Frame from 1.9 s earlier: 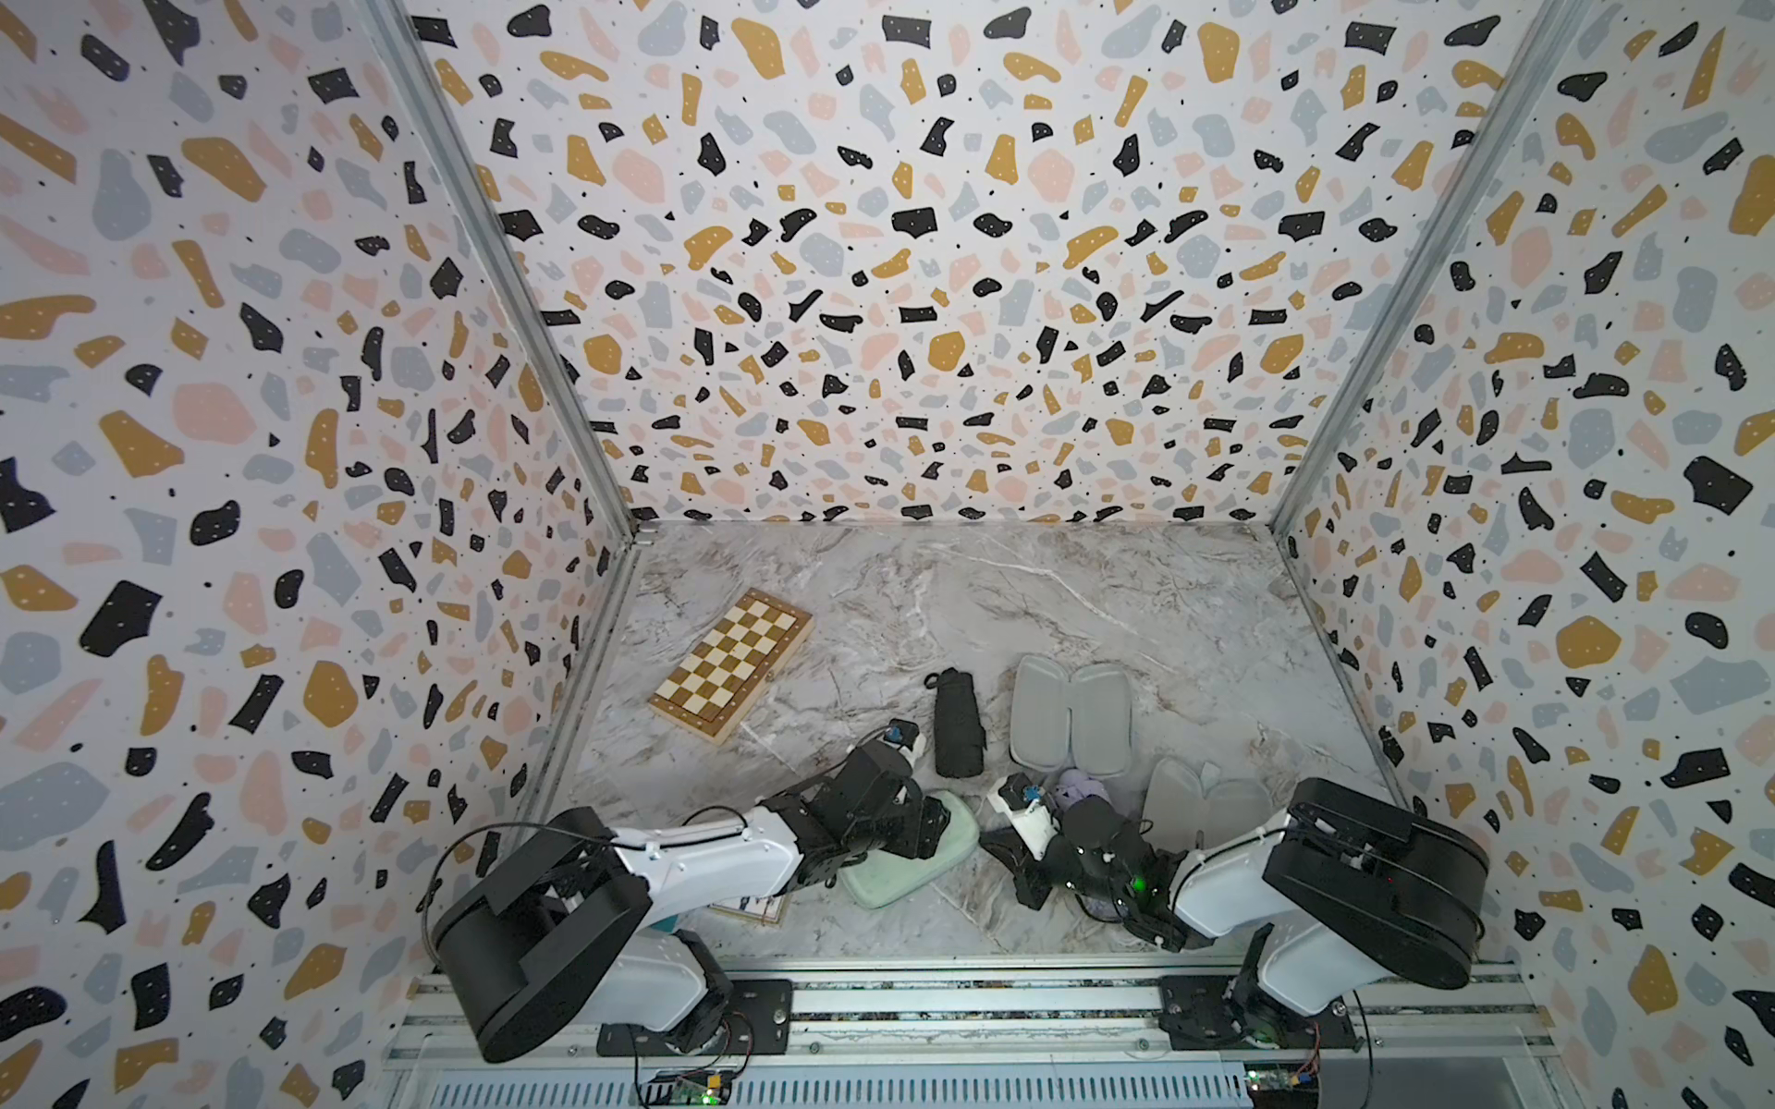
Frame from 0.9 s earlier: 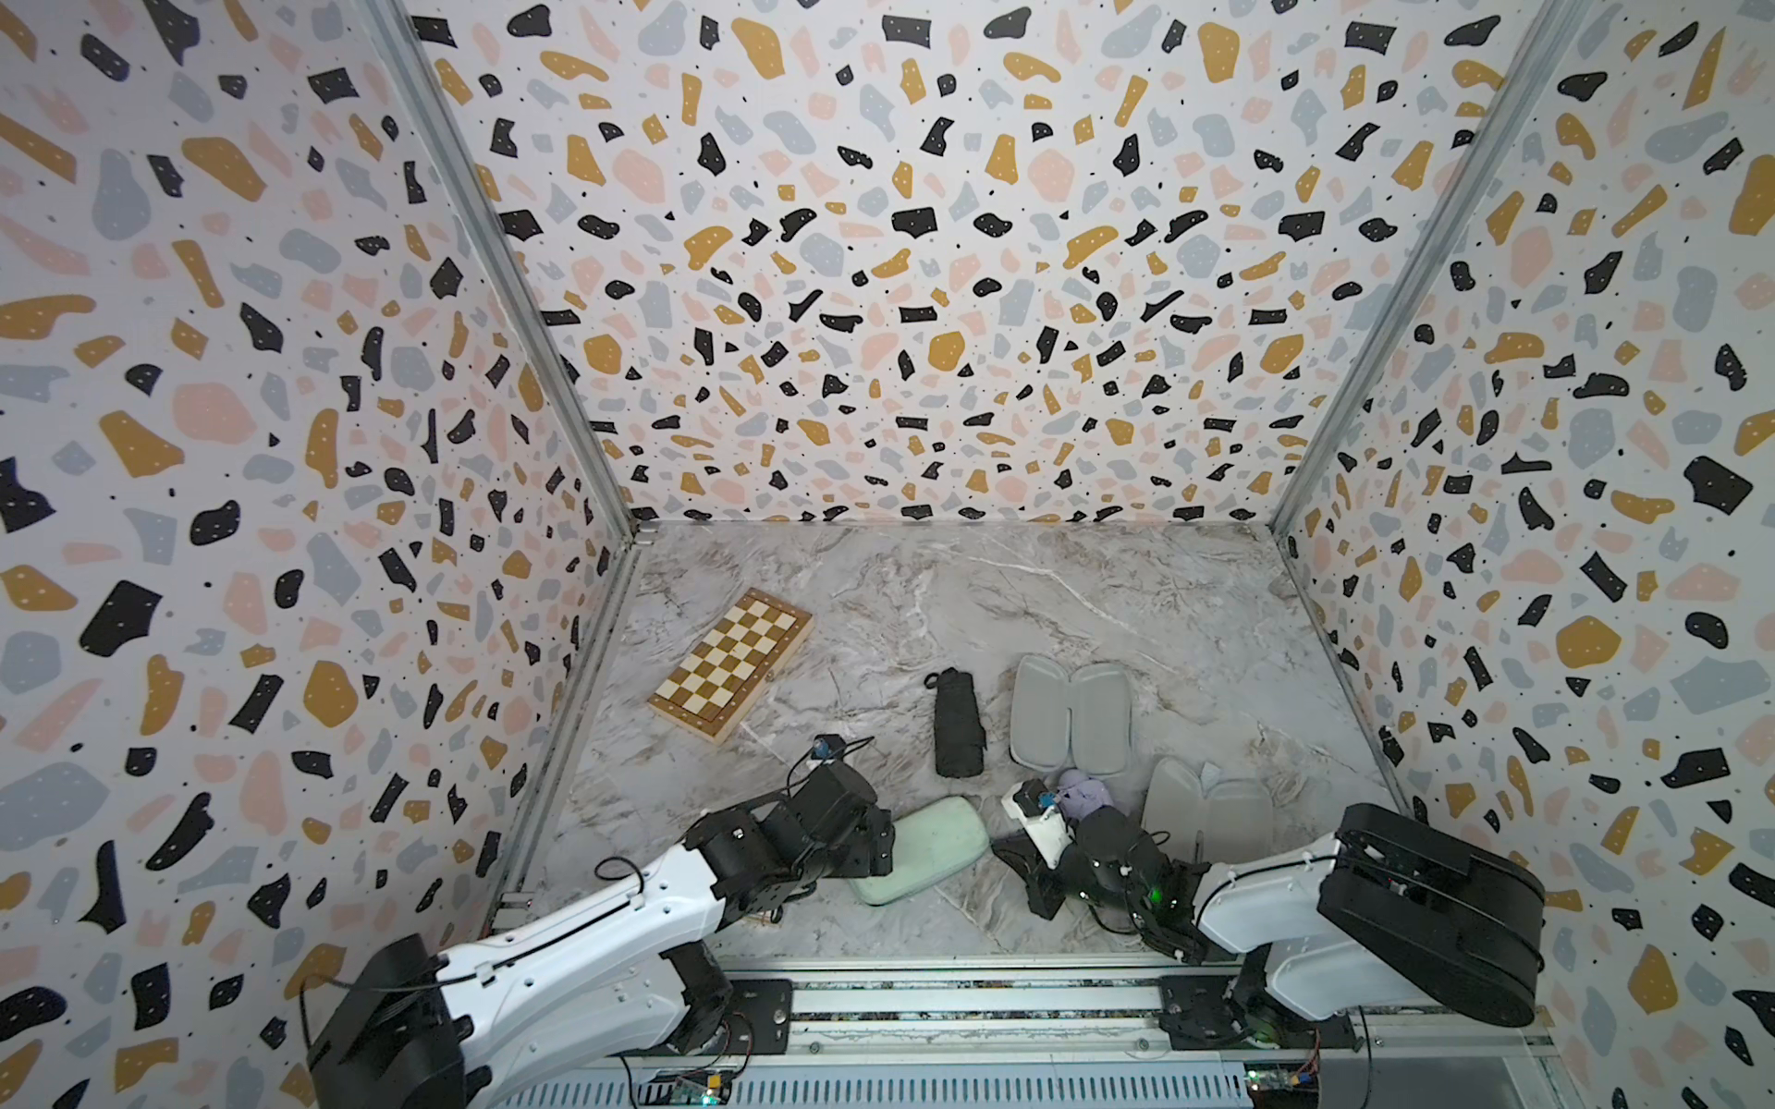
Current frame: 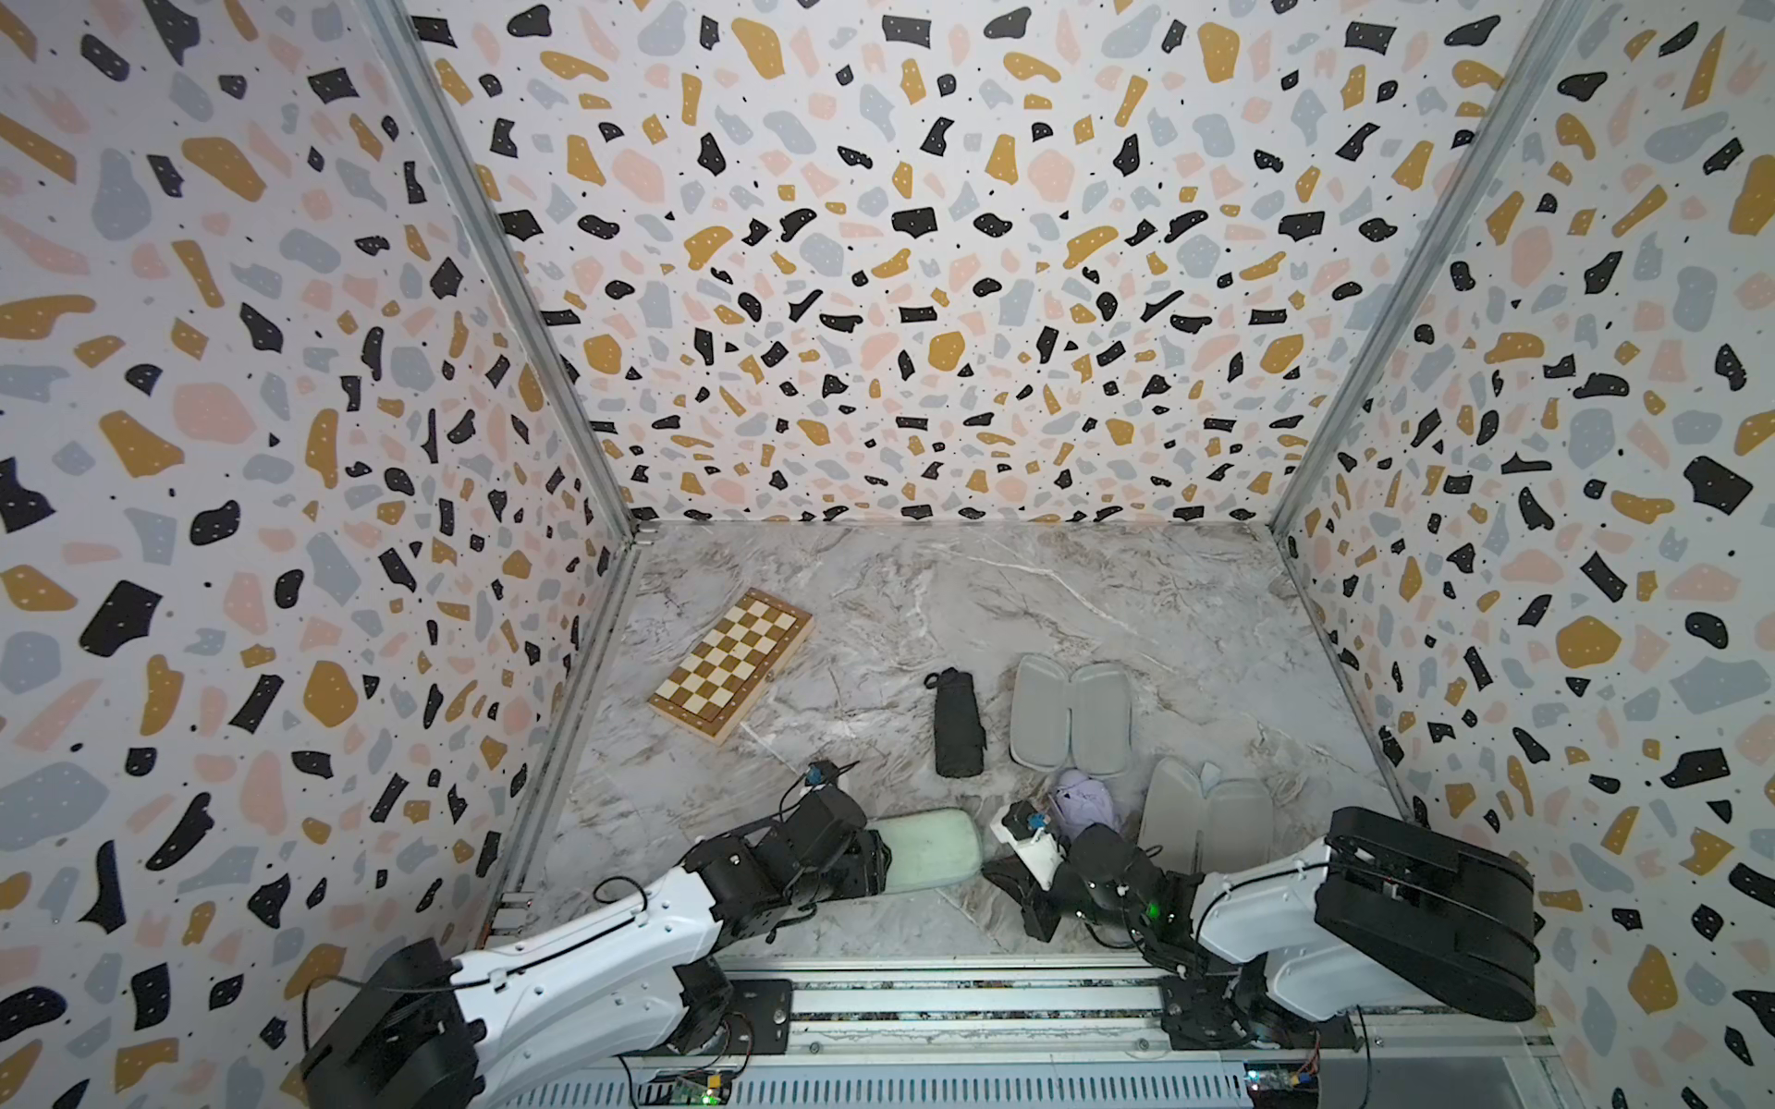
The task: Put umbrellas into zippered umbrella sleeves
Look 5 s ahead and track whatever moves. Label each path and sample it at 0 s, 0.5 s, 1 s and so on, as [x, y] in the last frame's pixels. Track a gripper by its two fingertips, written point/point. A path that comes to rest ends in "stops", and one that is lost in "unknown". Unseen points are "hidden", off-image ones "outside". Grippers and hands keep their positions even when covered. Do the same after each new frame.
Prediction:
mint green zippered sleeve: [913, 851] [915, 837] [921, 825] [924, 819] [926, 818] [926, 821] [913, 829] [904, 843] [937, 851] stops
left gripper: [879, 843]/[879, 890] [879, 826]/[876, 871] [885, 814]/[882, 857] [887, 810]/[885, 851] [887, 807]/[887, 851] [890, 807]/[887, 851] [874, 818]/[871, 862] [865, 840]/[865, 890] [932, 812]/[918, 859] [958, 818]/[939, 863] [966, 818]/[945, 862]
right gripper: [982, 862]/[985, 873] [985, 851]/[990, 862] [992, 837]/[998, 848] [994, 835]/[998, 846] [993, 843]/[996, 854] [973, 859]/[976, 871] [937, 865]/[940, 876] [949, 862]/[951, 873] [987, 848]/[990, 859] [986, 848]/[988, 859] [973, 863]/[977, 874]

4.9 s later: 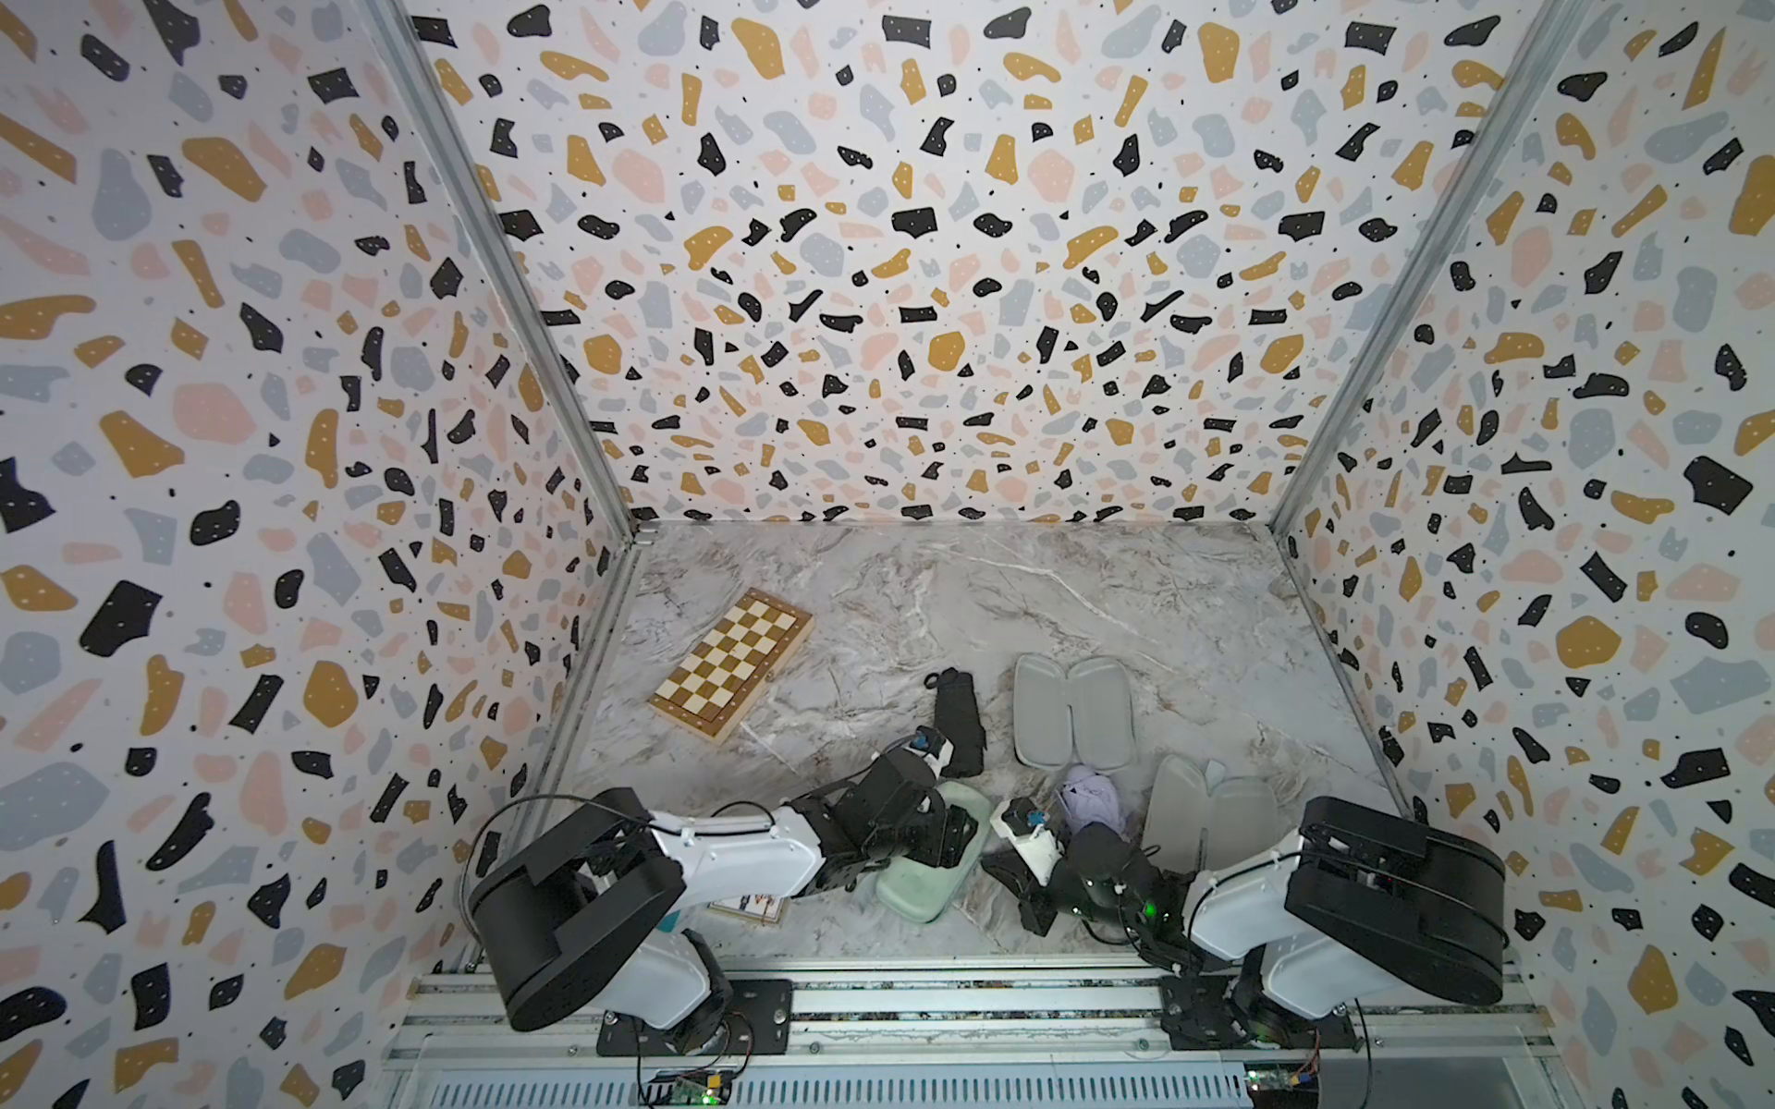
mint green zippered sleeve: [935, 851] [915, 846] [890, 840] [895, 837] [901, 832] [904, 829] [891, 833] [874, 826] [860, 822] stops
left gripper: [973, 821]/[951, 865] [937, 807]/[918, 851] [879, 787]/[876, 832] [874, 789]/[868, 832] [872, 789]/[862, 831] [874, 788]/[862, 829] [861, 796]/[851, 835] [848, 805]/[846, 851] [861, 781]/[857, 834] [914, 762]/[910, 817] [973, 737]/[935, 757]
right gripper: [982, 854]/[985, 865] [940, 898]/[946, 909] [937, 876]/[940, 887] [951, 854]/[954, 865] [961, 851]/[963, 862] [947, 874]/[950, 886] [909, 884]/[913, 896] [904, 867]/[907, 878] [904, 859]/[938, 896] [992, 755]/[1023, 813] [1052, 683]/[1068, 735]

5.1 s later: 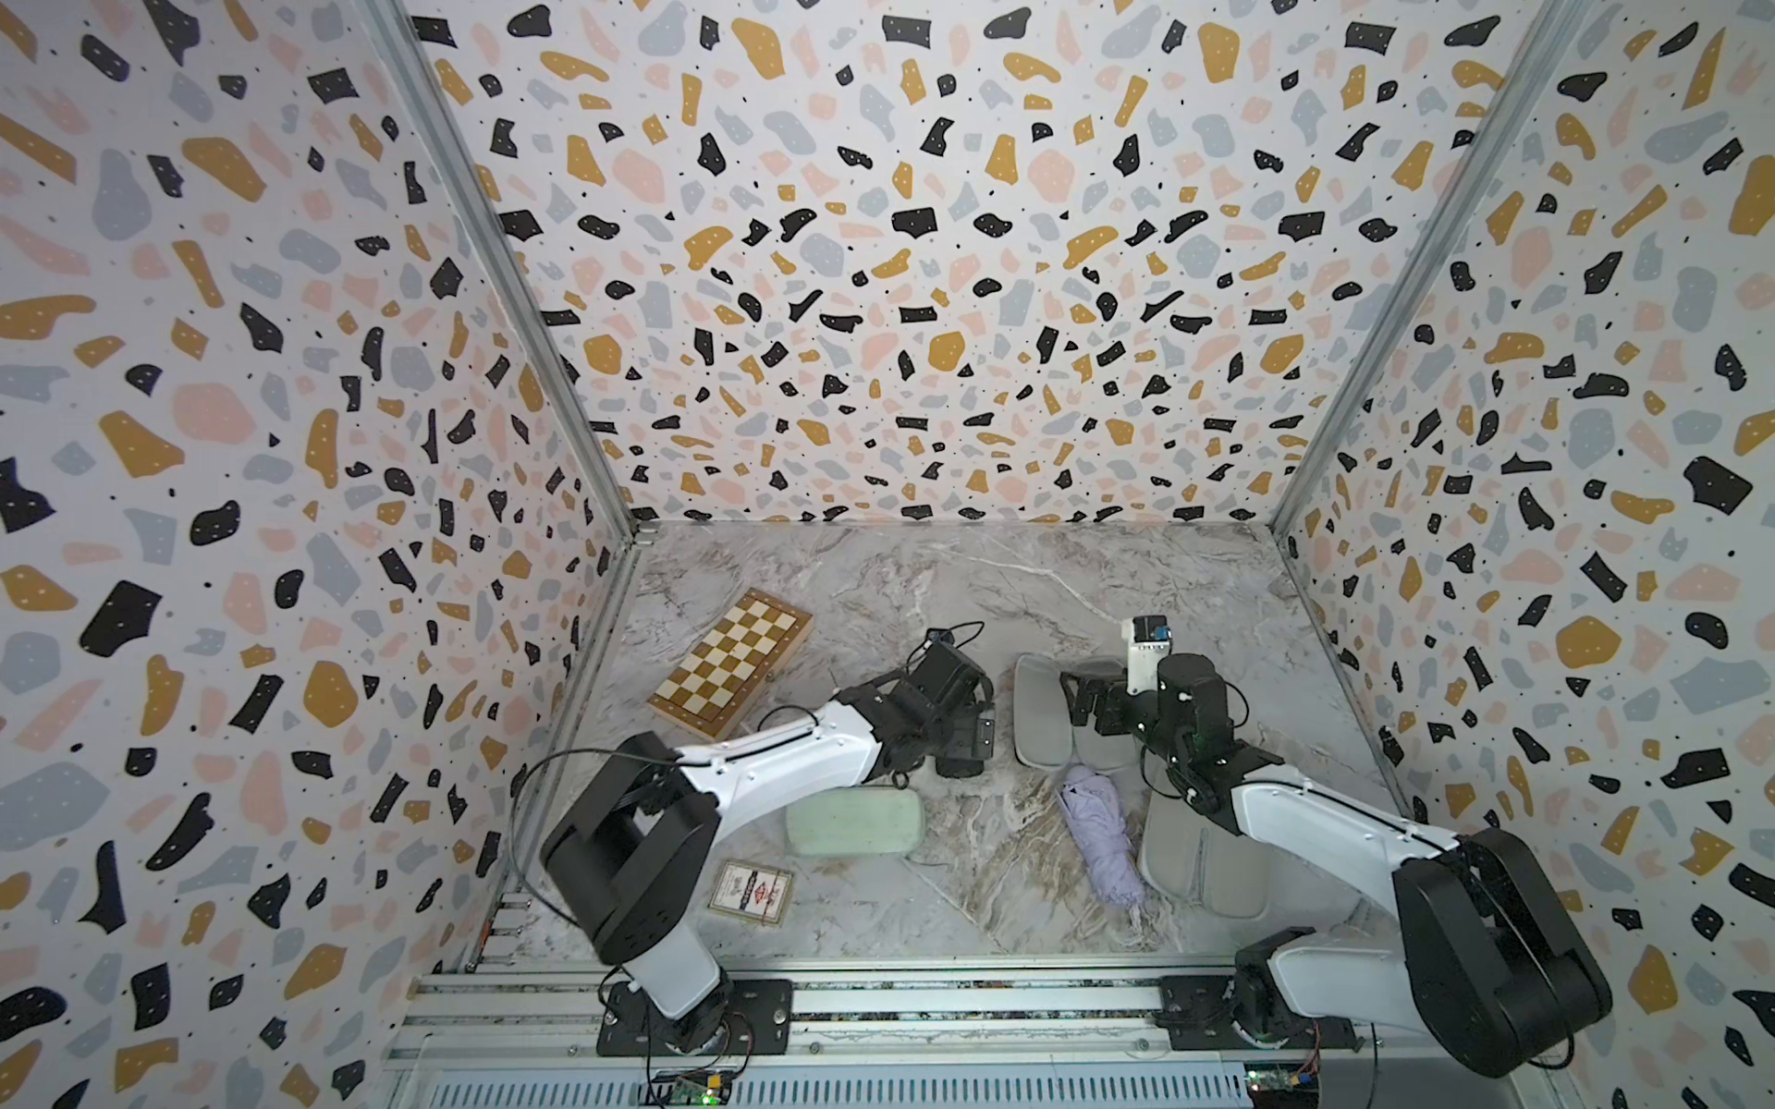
black folded umbrella: [957, 724] [957, 724] [985, 720] [1012, 717] [1015, 718] [980, 725] [960, 728] [960, 725] [960, 724] hidden hidden
black zippered sleeve with grey lining: [1071, 713] [1071, 713] [1068, 713] [1066, 713] [1051, 715] [1015, 720] [993, 724] [993, 723] [987, 721] [973, 721] [962, 721]
left gripper: [985, 732]/[937, 743] [985, 735]/[935, 740] [1012, 732]/[962, 736] [1040, 728]/[990, 732] [1042, 728]/[993, 730] [1006, 730]/[958, 733] [985, 732]/[936, 736] [970, 724]/[936, 744] [944, 713]/[934, 752] stops
right gripper: [1059, 674]/[1073, 724] [1073, 671]/[1082, 718] [1082, 668]/[1089, 714] [1090, 665]/[1097, 710] [1079, 667]/[1087, 710] [1039, 676]/[1051, 717] [1020, 674]/[1035, 714] [1038, 667]/[1053, 710] [1043, 677]/[1054, 720] [1009, 684]/[1018, 725] [983, 692]/[990, 731]

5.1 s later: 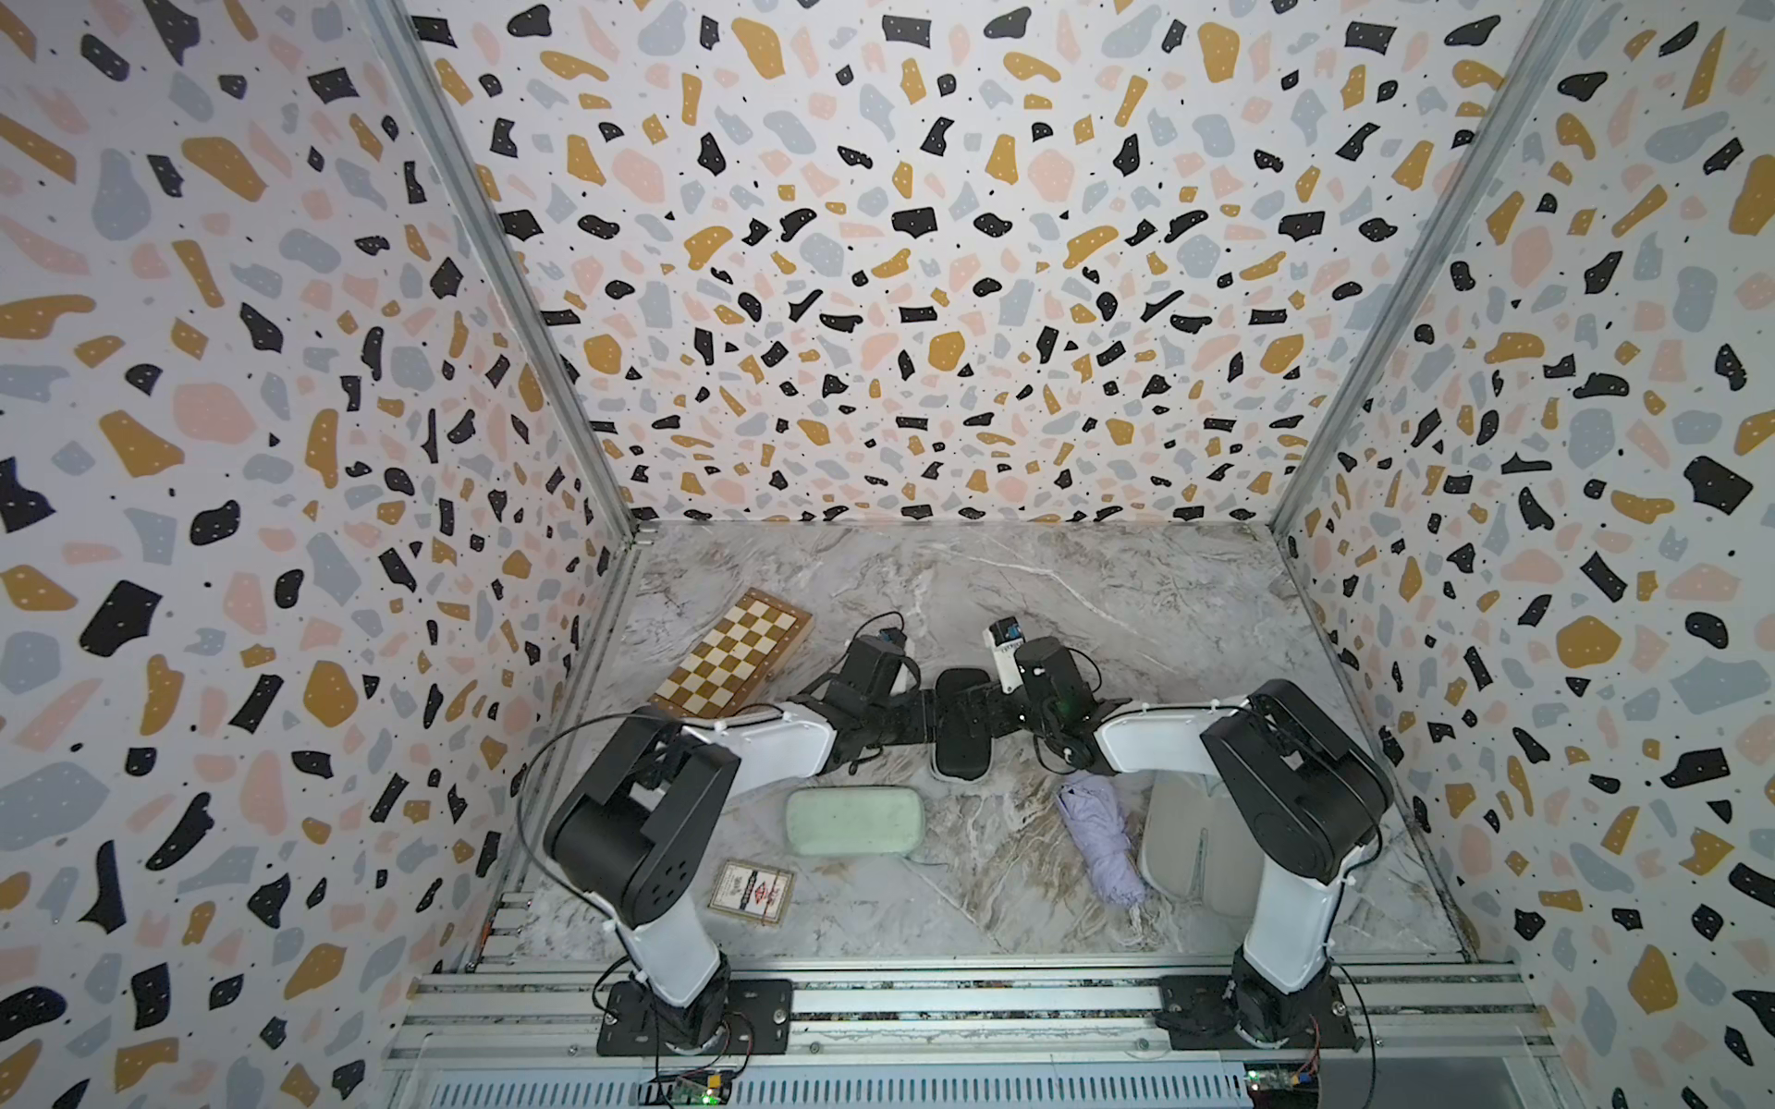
black zippered sleeve with grey lining: [962, 721] [967, 721] [965, 721] [965, 718] [960, 713] [962, 713] [965, 713] [982, 709] [982, 727] [972, 746] [963, 757]
left gripper: [940, 707]/[937, 737] [944, 696]/[939, 726] [940, 696]/[935, 724] [940, 696]/[935, 724] [937, 693]/[929, 721] [937, 699]/[932, 727] [937, 706]/[934, 733] [949, 713]/[929, 753] [959, 722]/[931, 772] [961, 732]/[934, 781] [957, 741]/[931, 786]
right gripper: [985, 693]/[990, 732] [998, 707]/[1003, 744] [998, 721]/[1001, 760] [998, 721]/[1001, 762] [987, 718]/[987, 757] [987, 714]/[989, 752] [987, 711]/[990, 747] [995, 712]/[1005, 746] [1000, 729]/[1016, 761] [998, 735]/[1013, 770] [993, 725]/[1003, 767]

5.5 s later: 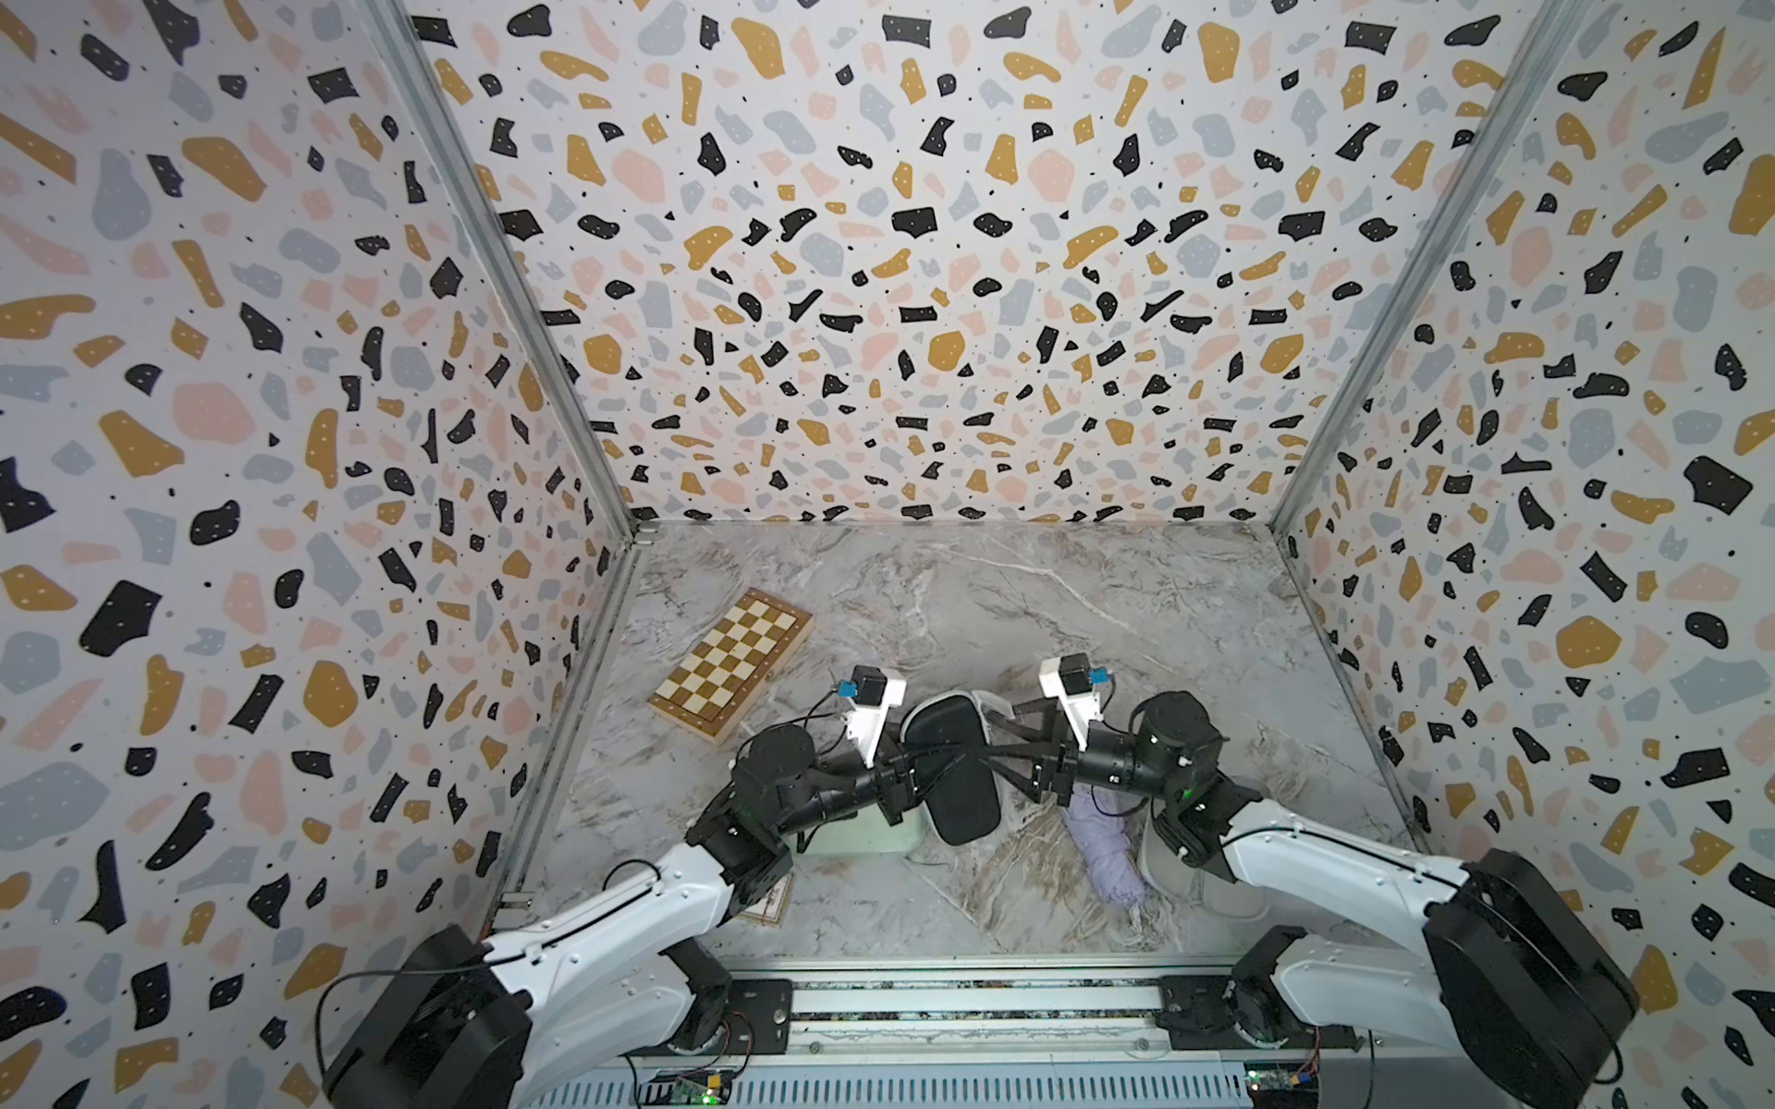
left gripper: [954, 751]/[929, 790] [965, 758]/[939, 792] [975, 764]/[948, 794] stops
right gripper: [987, 715]/[993, 765] [998, 744]/[1002, 778] [1009, 773]/[1012, 791] [1012, 790]/[1015, 798] [1009, 785]/[1012, 793] [1021, 757]/[1021, 771] [1015, 776]/[1016, 787] [1009, 796]/[1012, 804] [1015, 779]/[1018, 787] stops

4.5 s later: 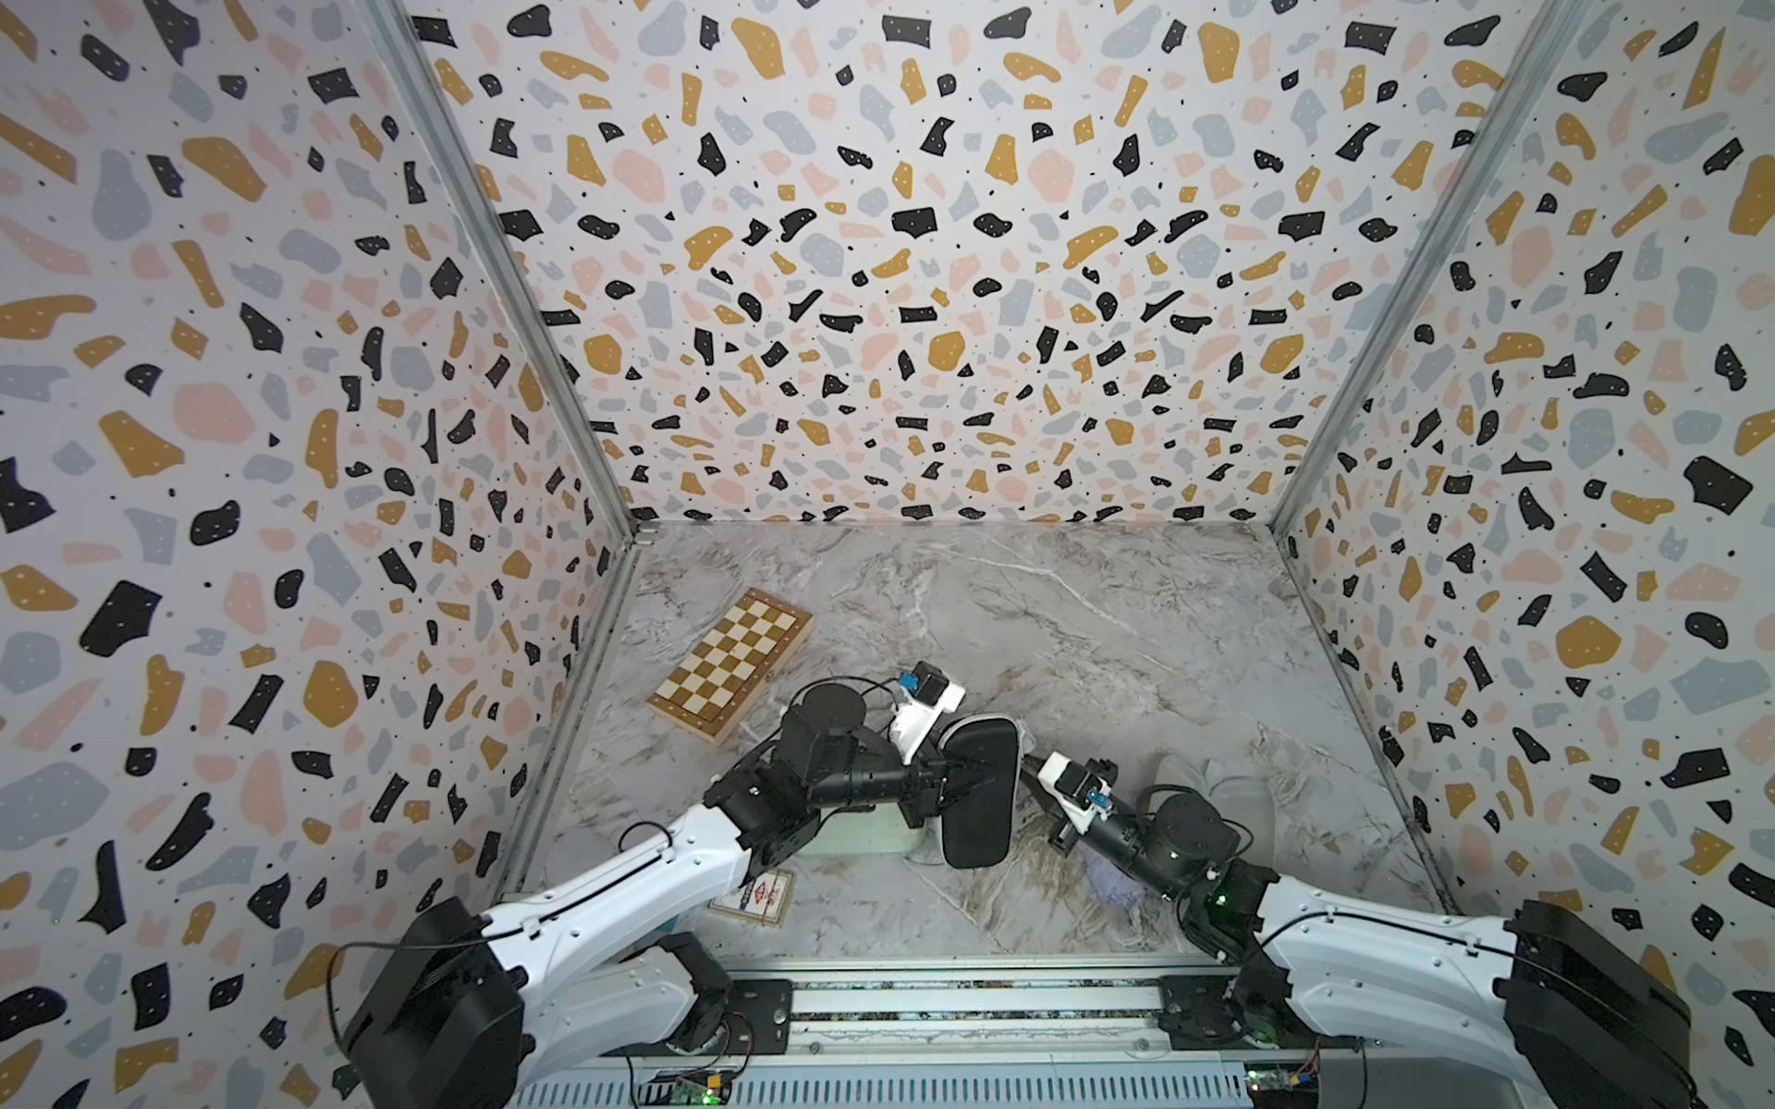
black zippered sleeve with grey lining: [979, 793] [973, 796] [965, 796] [965, 765] [965, 749] [962, 729] [957, 729] [946, 726] stops
left gripper: [987, 768]/[960, 796] [982, 771]/[954, 798] [973, 768]/[946, 796] [971, 737]/[946, 765] [971, 724]/[946, 751] [965, 704]/[943, 735] [955, 706]/[934, 740] [940, 707]/[921, 744] [925, 709]/[911, 749] [925, 711]/[915, 749] [929, 707]/[921, 737]
right gripper: [1021, 768]/[1023, 776] [1015, 768]/[1018, 776] [1007, 768]/[1009, 776] [1004, 785]/[1007, 793] [1001, 793]/[1004, 801] [985, 801]/[987, 810] [962, 806]/[967, 815] [944, 805]/[950, 813] [935, 804]/[941, 812] [936, 804]/[942, 813] [946, 787]/[951, 798]

